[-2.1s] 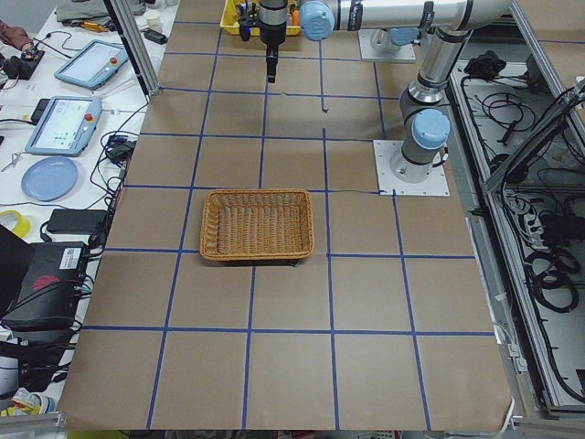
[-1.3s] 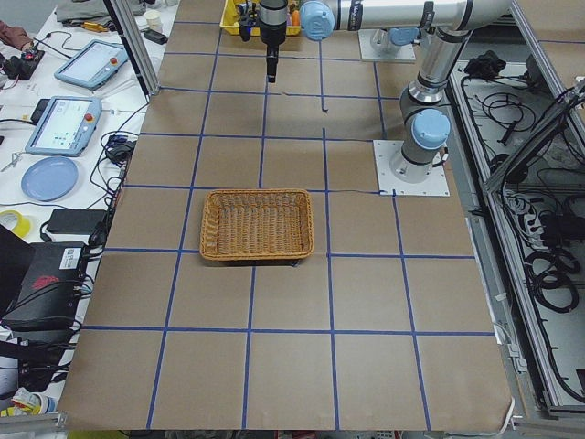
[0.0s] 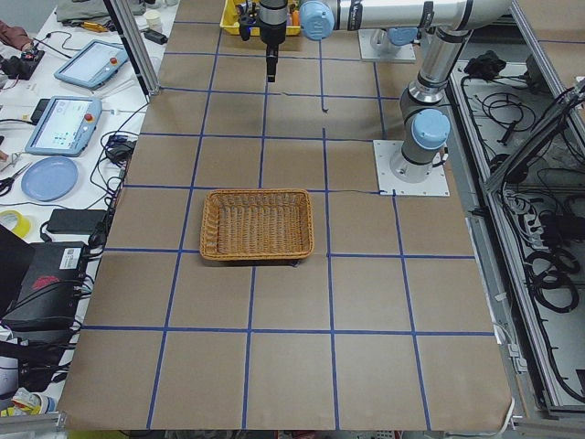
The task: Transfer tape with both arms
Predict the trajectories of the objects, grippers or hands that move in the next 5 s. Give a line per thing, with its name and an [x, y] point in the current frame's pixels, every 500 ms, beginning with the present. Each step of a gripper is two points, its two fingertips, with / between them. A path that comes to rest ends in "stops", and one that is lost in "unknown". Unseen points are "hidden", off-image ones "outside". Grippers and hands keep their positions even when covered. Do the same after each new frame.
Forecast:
yellow tape roll: hidden hidden hidden hidden hidden hidden hidden hidden [238, 56] [246, 86] [247, 87]
robot's right gripper: outside outside outside outside [269, 10]/[262, 5] [265, 7]/[263, 5] outside [236, 3]/[235, 1] [239, 57]/[239, 54] [247, 81]/[247, 78] [248, 82]/[247, 73]

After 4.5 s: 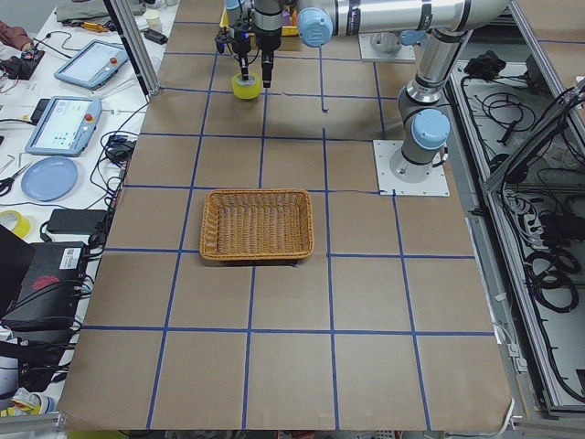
yellow tape roll: [246, 86] [247, 87] [248, 89] [249, 90] [249, 90] [248, 90] [247, 89] [246, 96] [243, 120] [239, 145] [238, 172]
robot's left gripper: [267, 88]/[268, 70] [267, 89]/[268, 71] [256, 93]/[256, 74] [240, 92]/[241, 71] [241, 97]/[242, 78] [243, 102]/[246, 84] [245, 106]/[247, 91] [245, 97]/[245, 92] [233, 82]/[234, 78] [220, 116]/[221, 111] [236, 194]/[237, 188]
robot's right gripper: [247, 80]/[247, 77] [248, 83]/[247, 74] [242, 37]/[242, 24] outside outside stops

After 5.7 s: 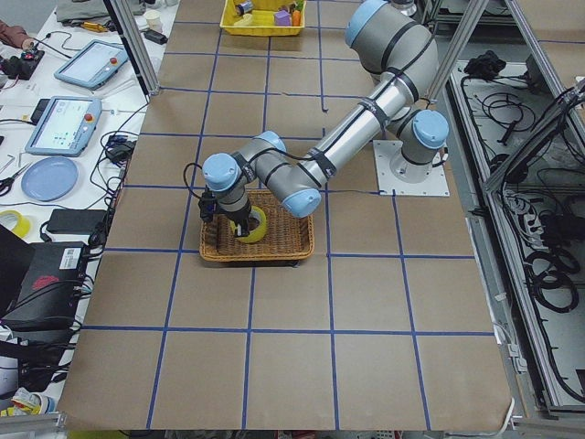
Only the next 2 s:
robot's left gripper: [247, 232]/[247, 223] [249, 209]/[246, 184] [249, 136]/[246, 113] [251, 92]/[250, 73] [256, 85]/[256, 67]

